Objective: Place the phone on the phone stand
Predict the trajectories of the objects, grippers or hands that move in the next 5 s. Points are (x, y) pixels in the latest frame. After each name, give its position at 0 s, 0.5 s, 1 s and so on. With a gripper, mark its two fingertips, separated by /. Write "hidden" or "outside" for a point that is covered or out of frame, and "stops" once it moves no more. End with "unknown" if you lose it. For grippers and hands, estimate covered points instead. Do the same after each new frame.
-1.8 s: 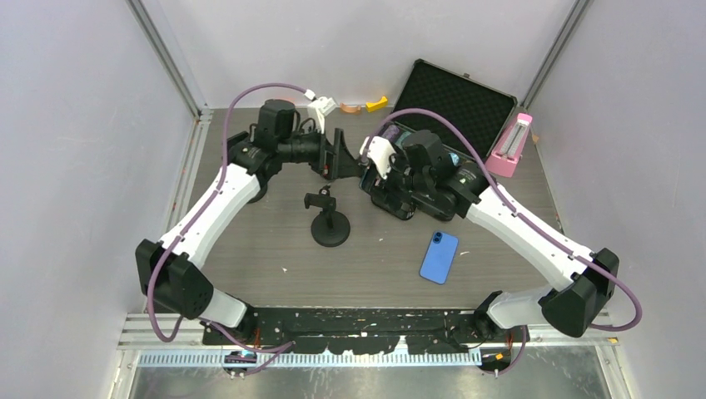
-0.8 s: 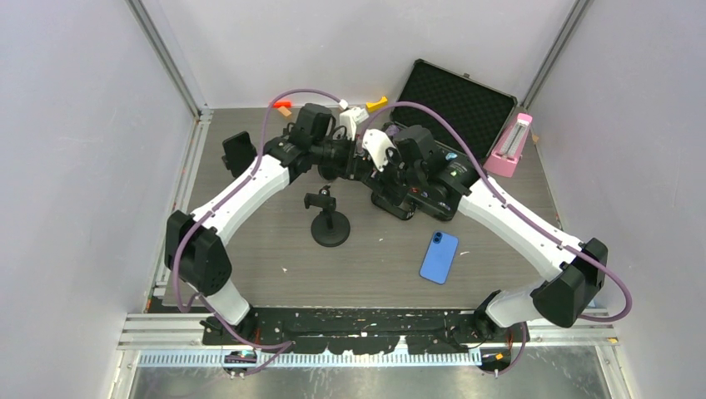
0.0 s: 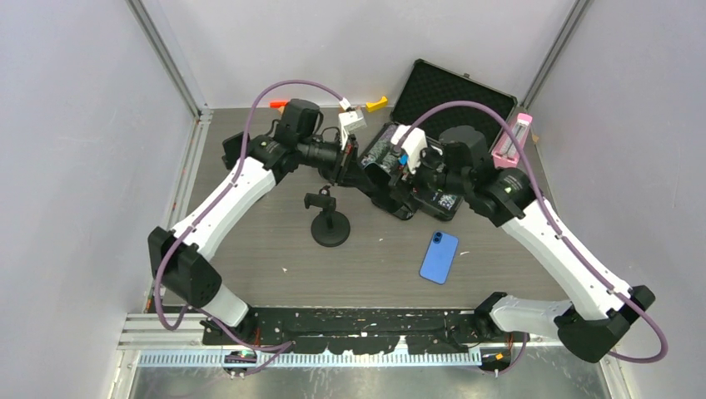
black phone: (381, 187) (384, 196) (380, 185) (372, 164) (369, 159) (368, 161) (368, 162) (368, 162) (355, 174) (335, 193) (314, 211)
left gripper: (374, 183)/(370, 191) (373, 189)/(369, 197) (362, 168)/(360, 180) (352, 140)/(354, 154) (367, 148)/(365, 154) (372, 150)/(369, 156) (373, 153)/(369, 159) (372, 156)/(369, 162) (359, 170)/(356, 176) (339, 190)/(336, 195) (319, 209)/(316, 215)
right gripper: (388, 190)/(398, 202) (384, 203)/(392, 210) (378, 195)/(384, 200) (371, 174)/(375, 180) (366, 169)/(370, 175) (364, 171)/(368, 177) (364, 172)/(369, 177) (365, 173)/(369, 177) (359, 180)/(365, 185) (349, 191)/(358, 195) (340, 202)/(352, 206)

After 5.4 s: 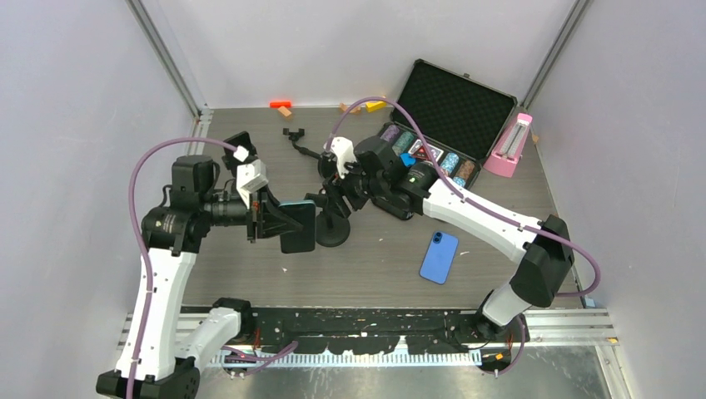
black phone: (298, 226) (302, 224) (306, 221) (310, 219) (315, 217) (319, 214) (323, 212) (327, 210) stops
left gripper: (303, 225)/(300, 230) (307, 223)/(304, 228) (311, 220)/(308, 226) (315, 218)/(312, 223) (319, 216)/(315, 221) (323, 213)/(319, 219) (326, 211)/(323, 217) (330, 209)/(327, 214) stops
right gripper: (332, 211)/(346, 215) (334, 209)/(348, 214) (335, 208)/(349, 213) (337, 207)/(351, 212) (338, 205)/(352, 211) (340, 204)/(353, 210) stops

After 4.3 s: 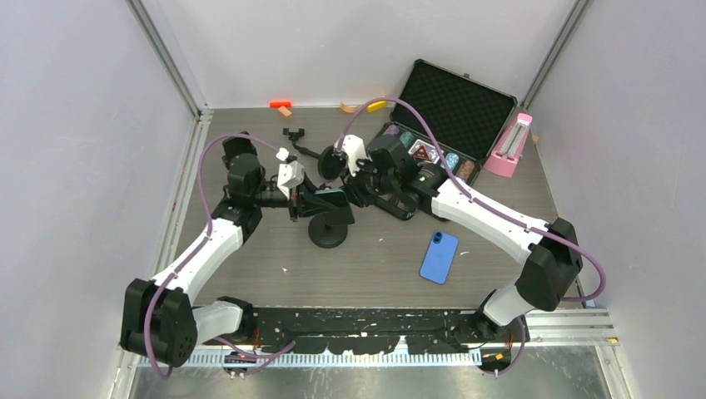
black phone: (334, 206) (330, 207) (325, 209) (321, 210) (317, 211) (312, 212) (308, 213) (303, 215) (299, 216) (295, 217) (290, 218)
black phone stand with round base: (328, 218) (326, 217) (324, 216) (323, 214) (321, 213) (320, 212) (318, 210) (316, 209) (315, 208) stops
left gripper: (336, 205)/(333, 211) (332, 206)/(329, 211) (328, 207)/(324, 212) (324, 208)/(320, 213) (320, 210)/(315, 214) (315, 211)/(311, 215) (311, 212)/(306, 216) (307, 213)/(302, 217) (303, 214)/(297, 218) (298, 215)/(292, 219) (294, 216)/(288, 220)
right gripper: (345, 199)/(359, 206) (343, 199)/(356, 206) (340, 199)/(353, 205) (338, 199)/(351, 205) (335, 198)/(348, 205) (333, 198)/(346, 204) (331, 198)/(343, 204) (328, 198)/(341, 204) (326, 197)/(338, 203) stops

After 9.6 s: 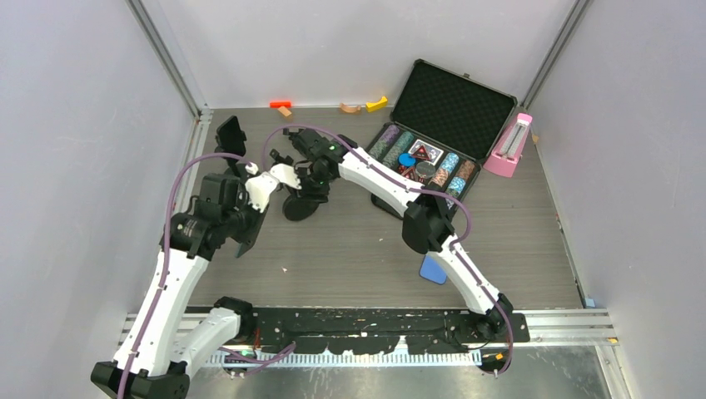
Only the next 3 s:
black phone: (249, 229) (247, 227) (230, 215) (237, 207) (246, 201) stops
black phone stand with round base: (297, 193) (297, 194) (297, 196) (303, 204) (309, 211) (314, 223) (319, 231)
left gripper: (255, 227)/(246, 229) (253, 225)/(244, 227) (234, 214)/(225, 216) (241, 205)/(233, 209) (249, 198)/(243, 204) stops
right gripper: (298, 194)/(310, 199) (297, 194)/(309, 198) (295, 202)/(308, 205) (302, 218)/(318, 218) (310, 236)/(329, 231) (312, 250)/(333, 243) (313, 258)/(334, 253)

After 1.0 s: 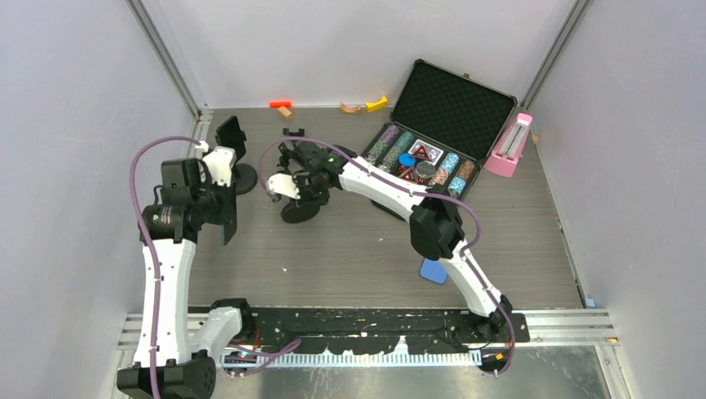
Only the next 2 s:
black phone: (229, 215) (237, 207) (246, 201) stops
black phone stand with round base: (297, 196) (303, 204) (309, 211) (314, 224) (320, 231)
left gripper: (234, 214)/(225, 216) (241, 204)/(233, 208) (249, 197)/(244, 204) stops
right gripper: (295, 202)/(308, 205) (302, 218)/(318, 218) (310, 237)/(330, 231) (312, 250)/(333, 244) (313, 258)/(334, 253)

